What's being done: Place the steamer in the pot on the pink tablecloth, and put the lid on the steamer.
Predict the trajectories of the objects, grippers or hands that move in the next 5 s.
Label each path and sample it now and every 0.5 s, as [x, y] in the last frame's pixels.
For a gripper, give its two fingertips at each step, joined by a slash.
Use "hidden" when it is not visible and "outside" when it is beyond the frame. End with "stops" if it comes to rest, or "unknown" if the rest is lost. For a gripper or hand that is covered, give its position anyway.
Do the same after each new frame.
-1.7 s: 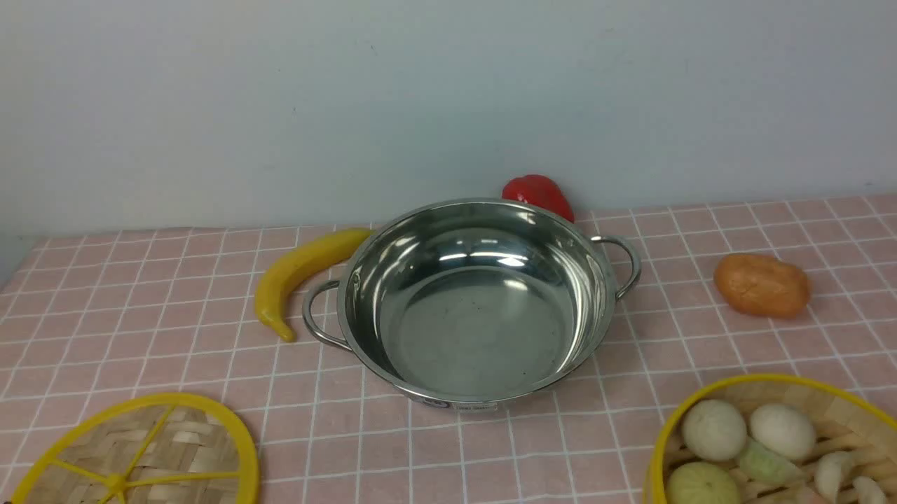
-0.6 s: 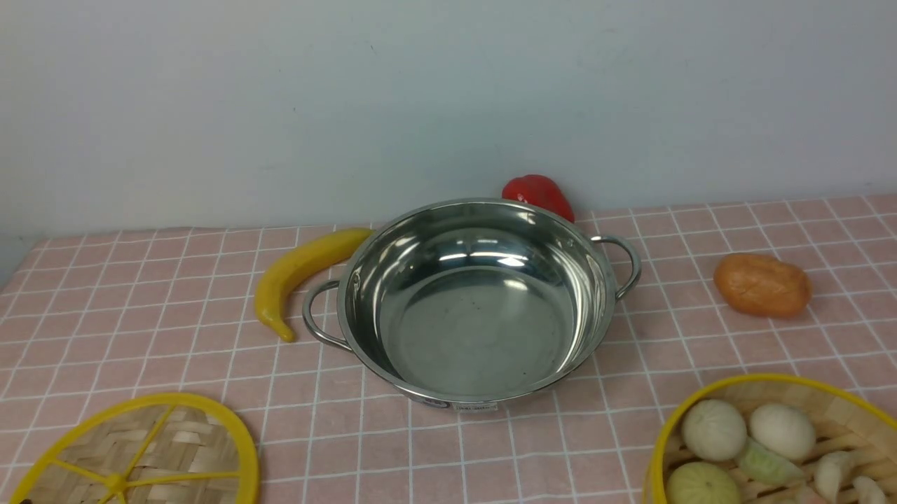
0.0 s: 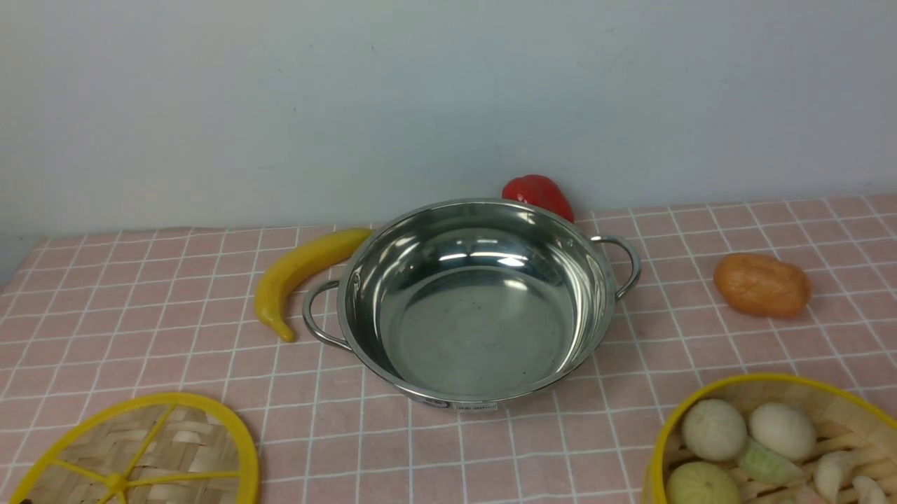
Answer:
yellow-rimmed bamboo steamer with food: [785, 476] [785, 476] [785, 476] [785, 476] [785, 476] [788, 466] [765, 402] [590, 283] [485, 255] [478, 275] [488, 300]
robot's right gripper: outside outside [854, 493]/[883, 470] outside outside outside [752, 495]/[759, 481] [573, 364]/[575, 349] [468, 335]/[468, 322] [483, 368]/[483, 357] [467, 386]/[471, 361]

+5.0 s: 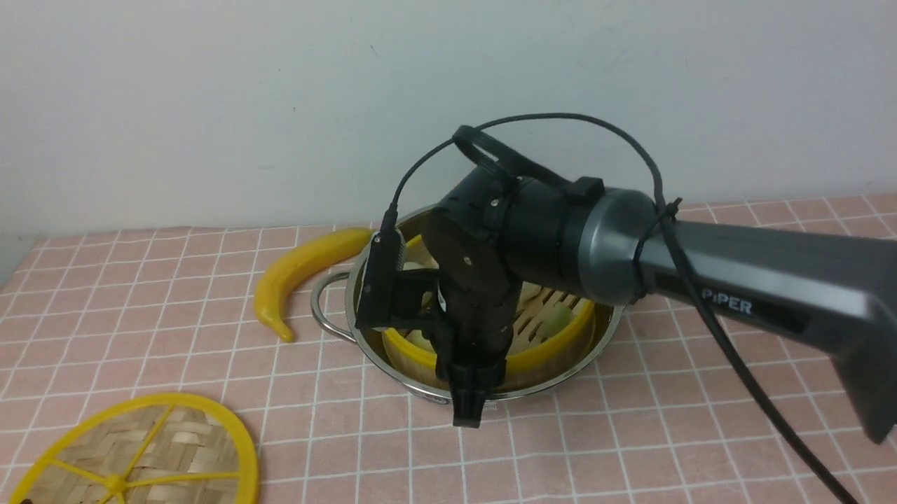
robot's left gripper: outside outside outside outside outside outside outside outside outside [40, 484]/[81, 486] outside/[10, 416]
robot's right gripper: [467, 386]/[471, 361] [446, 341]/[458, 299] [384, 196]/[385, 195] [345, 199]/[346, 198] [573, 304]/[576, 301] outside outside outside outside stops

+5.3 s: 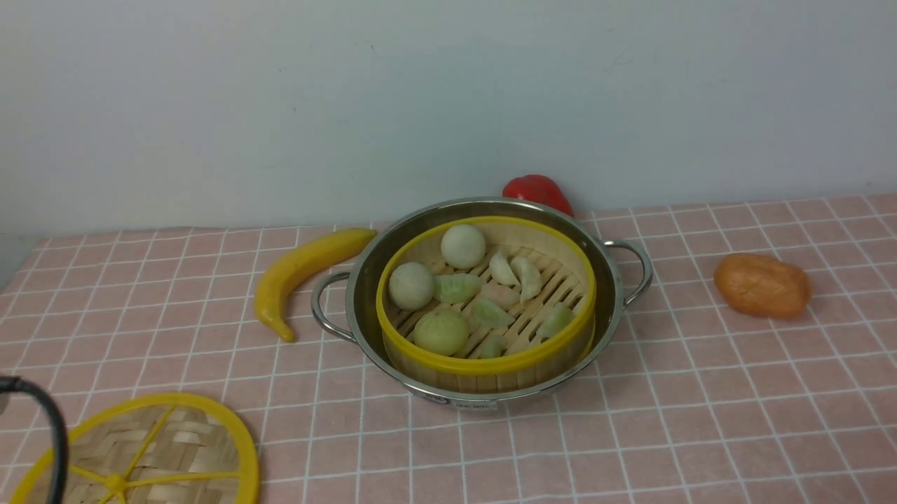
yellow-rimmed woven bamboo lid: [130, 484] [130, 484] [130, 484] [130, 484] [132, 486] [110, 397] [185, 342] [324, 310] [464, 279] [476, 266] [480, 273]
robot's left gripper: outside [38, 457]/[81, 456] [59, 479]/[97, 474] [101, 463]/[136, 455] [104, 486]/[139, 479] [99, 475]/[118, 472] [140, 122]/[159, 122] [415, 185]/[426, 194] [438, 248]/[448, 258] [456, 237]/[465, 247] [467, 237]/[476, 247]

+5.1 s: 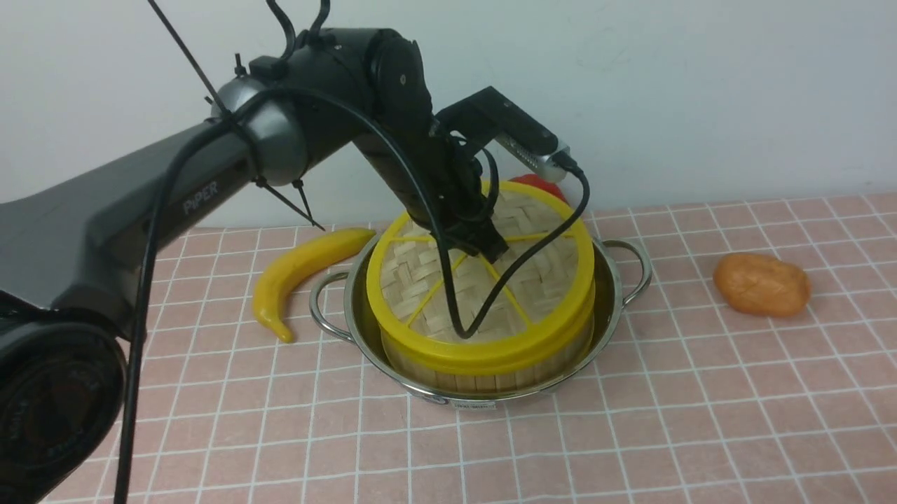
robot's left gripper: [470, 238]/[480, 247] [481, 237]/[490, 246] [476, 248]/[485, 257] [472, 245]/[483, 252] [470, 243]/[485, 253] [410, 86]/[434, 97] outside [255, 15]/[258, 17] [53, 402]/[62, 402] [23, 482]/[37, 483] outside

